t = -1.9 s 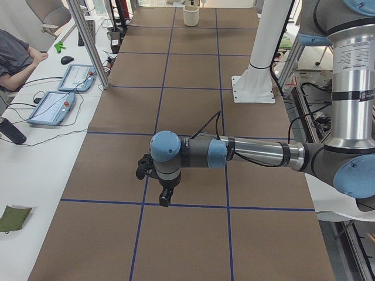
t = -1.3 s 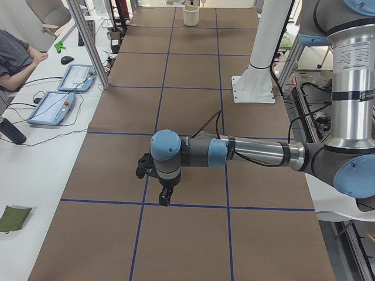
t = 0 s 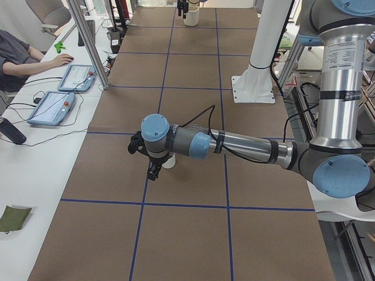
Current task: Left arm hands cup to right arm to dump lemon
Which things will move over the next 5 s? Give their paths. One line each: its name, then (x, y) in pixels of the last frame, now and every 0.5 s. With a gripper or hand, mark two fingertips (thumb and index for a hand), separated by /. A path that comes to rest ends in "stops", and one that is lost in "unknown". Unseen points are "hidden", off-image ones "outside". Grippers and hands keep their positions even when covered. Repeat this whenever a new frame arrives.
white cup: (168, 160) (168, 160) (168, 160) (168, 160) (168, 158) (167, 156) (163, 145) (149, 108) (159, 85) (167, 68) (172, 63)
robot's left gripper: (156, 176)/(166, 158) (161, 171)/(167, 154) (165, 169)/(169, 153) (165, 170)/(168, 155) (166, 165)/(167, 157) (166, 160)/(166, 159) (164, 146)/(164, 145) (153, 109)/(153, 109) (163, 79)/(162, 78) (176, 63)/(175, 63) (180, 57)/(180, 57)
robot's right gripper: (185, 20)/(180, 18) (186, 36)/(182, 31) (186, 39)/(183, 35) (187, 40)/(183, 35) (187, 40)/(183, 35) (186, 40)/(182, 36) (184, 43)/(178, 39) (184, 53)/(175, 49) (182, 58)/(173, 51) (183, 58)/(175, 49) (186, 59)/(178, 50)

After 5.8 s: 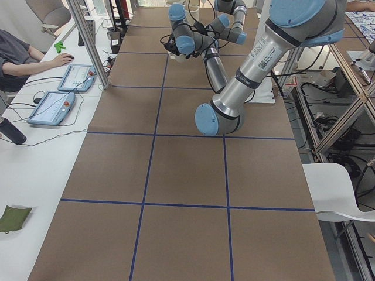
white cup: (179, 55) (181, 53) (183, 52) hidden hidden hidden (173, 42) (173, 31) (172, 20) (176, 11) (183, 7)
hand on the left: (66, 55)/(74, 57) (66, 55)/(74, 57) (66, 55)/(74, 57) (66, 55)/(74, 57) (66, 55)/(74, 57) (66, 55)/(74, 57) (65, 54)/(72, 57) (58, 51)/(65, 53) (52, 48)/(58, 50) (47, 49)/(52, 51) (46, 52)/(50, 56)
hand on the right: outside outside outside outside outside (68, 28)/(73, 26) (77, 26)/(80, 24) (69, 22)/(70, 18) (61, 17)/(60, 13) (40, 19)/(38, 14) (17, 27)/(16, 21)
robot's left gripper: (185, 55)/(185, 54) (188, 52)/(187, 52) (189, 51)/(188, 51) (190, 50)/(187, 49) (188, 59)/(177, 50) (178, 74)/(169, 63) (169, 103)/(164, 89) (157, 134)/(161, 119) (152, 154)/(161, 140) stops
robot's right gripper: (186, 58)/(178, 48) (186, 58)/(178, 48) (186, 58)/(178, 48) (185, 58)/(178, 49) (185, 58)/(178, 49) (183, 59)/(177, 49) (174, 54)/(168, 46) (164, 40)/(159, 33) (167, 29)/(163, 23) (178, 19)/(175, 15) (188, 10)/(186, 10)

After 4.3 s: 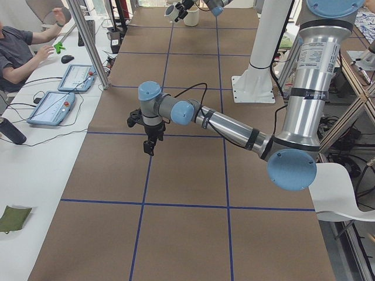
white cup: (172, 13) (182, 7) (185, 6) (188, 4) (191, 2) stops
hand on the left: (48, 46)/(54, 47) (46, 52)/(50, 56) stops
hand on the right: (56, 14)/(53, 9) (18, 27)/(16, 20) (17, 28)/(15, 22) (17, 29)/(13, 24) (17, 30)/(11, 25) (15, 31)/(9, 25) (14, 32)/(8, 25) (13, 32)/(7, 25) (13, 32)/(7, 26) (14, 31)/(8, 24) (16, 29)/(9, 22)
robot's right gripper: (174, 23)/(171, 18) (185, 13)/(183, 11) (192, 6)/(191, 9) outside/(195, 6) outside/(194, 3) outside outside outside stops

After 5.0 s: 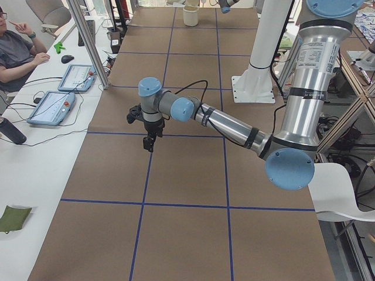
white cup: (192, 2) (192, 2) (191, 2) (191, 3) (191, 4) (184, 9) (174, 15) (163, 20) hidden hidden hidden
hand on the right: (16, 29)/(9, 22) (30, 35)/(27, 30) (43, 40)/(46, 38) (54, 46)/(61, 46) (54, 46)/(61, 45) (53, 45)/(60, 43) (53, 44)/(58, 41) (52, 42)/(57, 40) (51, 41)/(55, 37) (51, 40)/(52, 34) (51, 38)/(50, 31)
robot's left gripper: (151, 151)/(160, 138) (151, 152)/(160, 138) (151, 153)/(160, 139) (152, 154)/(160, 140) (152, 155)/(161, 141) (153, 155)/(161, 141) (154, 150)/(162, 136) (155, 129)/(159, 113) (161, 98)/(162, 83) (164, 84)/(162, 70) (162, 73)/(157, 60)
robot's right gripper: outside outside outside outside (195, 4)/(191, 4) (193, 6)/(187, 2) (181, 9)/(175, 6) (168, 25)/(162, 21) (162, 41)/(156, 35) (160, 54)/(155, 46) (160, 63)/(156, 53)

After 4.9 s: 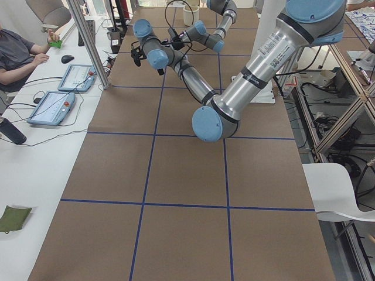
hand on the right: (51, 39)/(50, 32) (51, 38)/(49, 31) (50, 37)/(47, 30) (50, 37)/(47, 30) (51, 39)/(54, 37) (51, 40)/(56, 39) (51, 40)/(56, 39) (42, 37)/(45, 34) (24, 31)/(22, 25) (22, 31)/(20, 25) (20, 32)/(18, 26)
robot's left gripper: (163, 75)/(158, 62) (161, 70)/(156, 57) (163, 67)/(160, 60) (164, 67)/(162, 60) (166, 67)/(164, 61) (167, 66)/(166, 63) (168, 67)/(167, 64) (167, 66)/(167, 65) (168, 66)/(167, 65) (167, 67)/(167, 67) (164, 73)/(163, 73)
robot's right gripper: (160, 61)/(156, 52) (161, 67)/(156, 58) (163, 68)/(159, 58) (165, 69)/(161, 59) (166, 70)/(163, 59) (166, 70)/(163, 59) (167, 69)/(163, 59) (168, 68)/(163, 57) (171, 66)/(166, 55) (180, 61)/(174, 50) (176, 52)/(169, 42)

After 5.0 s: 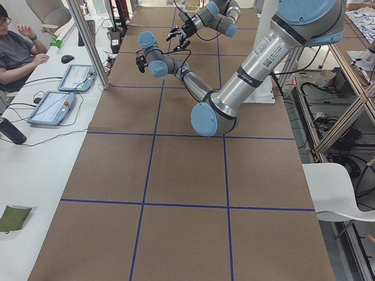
hand on the right: (20, 32)/(18, 26) (33, 35)/(34, 31) (47, 39)/(51, 36) (51, 40)/(56, 38) stops
robot's left gripper: (163, 74)/(163, 74) (160, 85)/(159, 84) (160, 112)/(160, 111) (162, 142)/(162, 142) (161, 158)/(161, 158) (161, 161)/(161, 160) (160, 164)/(163, 155) (154, 174)/(162, 158) (153, 197)/(162, 178) (165, 210)/(173, 189) (164, 201)/(172, 180)
robot's right gripper: (174, 51)/(168, 41) (164, 44)/(159, 36) (161, 38)/(157, 30) (163, 30)/(160, 23) (162, 19)/(160, 13) (165, 13)/(163, 8) (169, 12)/(167, 7) (172, 10)/(171, 4) (175, 6)/(174, 1) (181, 3)/outside (183, 4)/outside

